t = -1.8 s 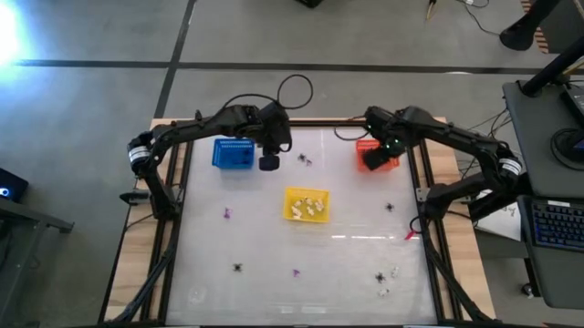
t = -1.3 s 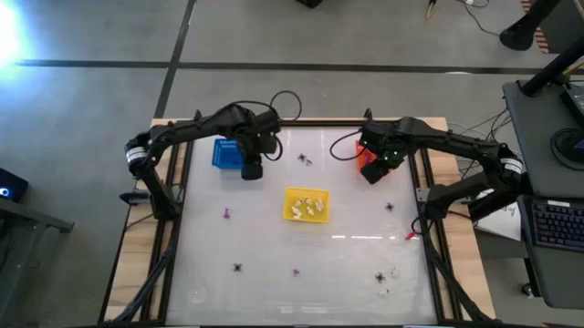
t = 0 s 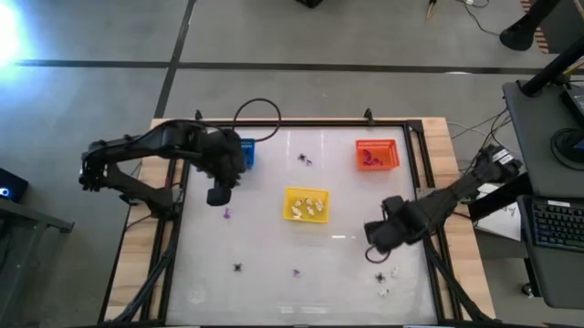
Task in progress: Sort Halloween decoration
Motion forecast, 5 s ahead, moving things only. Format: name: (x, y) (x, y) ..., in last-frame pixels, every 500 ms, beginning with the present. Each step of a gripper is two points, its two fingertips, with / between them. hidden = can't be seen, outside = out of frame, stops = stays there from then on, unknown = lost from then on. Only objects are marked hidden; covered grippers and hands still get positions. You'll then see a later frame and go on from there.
robot's right gripper: (385, 232)/(396, 229) (387, 258)/(399, 257) (391, 272)/(403, 272) (393, 272)/(403, 271) (394, 273)/(398, 273) (396, 275)/(396, 275) (377, 262)/(377, 262) (355, 236)/(356, 236) (334, 207)/(335, 207) (326, 191)/(326, 191) (337, 190)/(339, 189)

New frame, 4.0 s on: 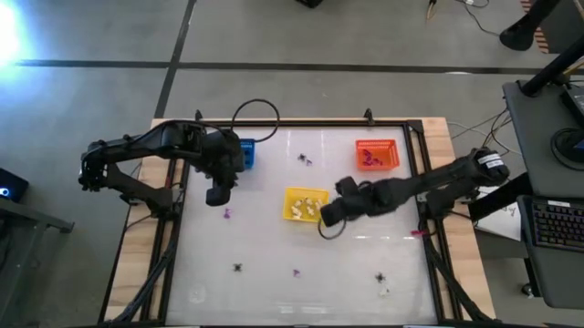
robot's right gripper: (334, 207)/(335, 207) (326, 191)/(326, 191) (337, 190)/(339, 189) (331, 196)/(335, 195) (327, 196)/(330, 194) (329, 200)/(333, 198) stops

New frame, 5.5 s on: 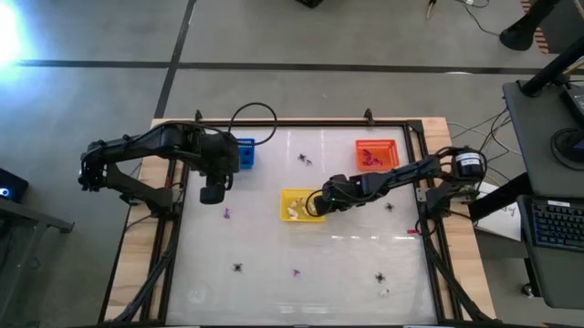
robot's right gripper: (327, 206)/(331, 205) (330, 206)/(330, 205) (329, 198)/(329, 198) (312, 197)/(312, 197) (344, 190)/(344, 190) (366, 199)/(369, 196) (383, 219)/(386, 216) (380, 237)/(384, 234) (378, 266)/(382, 264) (380, 271)/(384, 267) (374, 281)/(381, 275)

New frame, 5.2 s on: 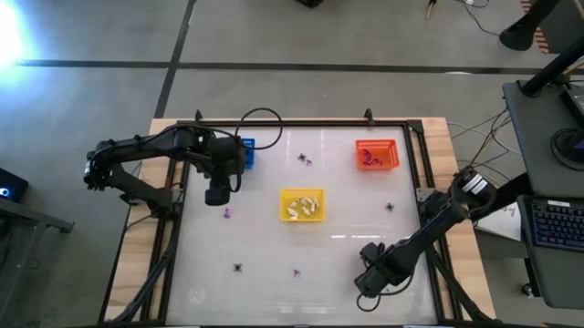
robot's left gripper: (230, 177)/(230, 184) (229, 177)/(229, 184) (226, 177)/(227, 185) (227, 177)/(226, 185) (229, 175)/(229, 183) (236, 162)/(236, 169) (223, 161)/(225, 168) stops
robot's right gripper: (376, 280)/(383, 274) (380, 279)/(381, 279) (373, 276)/(373, 276) (341, 235)/(341, 235) (311, 189)/(311, 189) (299, 167)/(300, 166) (285, 152)/(285, 151) (263, 146)/(263, 146) (247, 145)/(247, 145) (244, 154)/(244, 154) (245, 155)/(246, 154)

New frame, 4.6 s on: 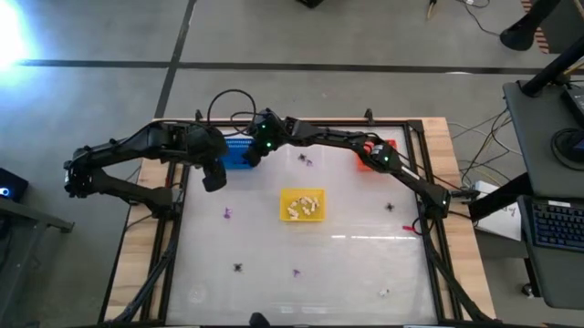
robot's left gripper: (221, 157)/(223, 164) (221, 157)/(223, 164) (222, 158)/(225, 165) (225, 168)/(228, 174) stops
robot's right gripper: (244, 155)/(244, 154) (245, 154)/(246, 153) (255, 158)/(258, 155) (289, 160)/(292, 153) (304, 160)/(308, 154) (308, 163)/(312, 157) (307, 161)/(309, 157) (310, 162)/(311, 160) (311, 160)/(311, 160) (317, 158)/(317, 158) (334, 154)/(334, 154)

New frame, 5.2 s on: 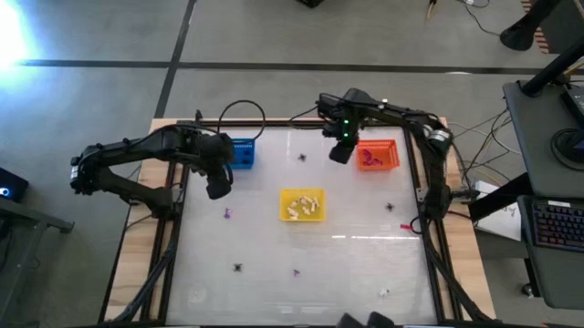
robot's left gripper: (223, 169)/(225, 176) (223, 169)/(225, 176) (223, 169)/(225, 176) (223, 169)/(225, 176) (223, 169)/(225, 176) (224, 170)/(226, 177) (222, 178)/(226, 186) (219, 204)/(221, 213) (226, 212)/(227, 221) stops
robot's right gripper: (345, 154)/(345, 154) (359, 158)/(359, 158) (360, 156)/(360, 156) (361, 153)/(361, 153) (367, 147)/(368, 146) (370, 149)/(374, 145) (366, 141)/(370, 137) stops

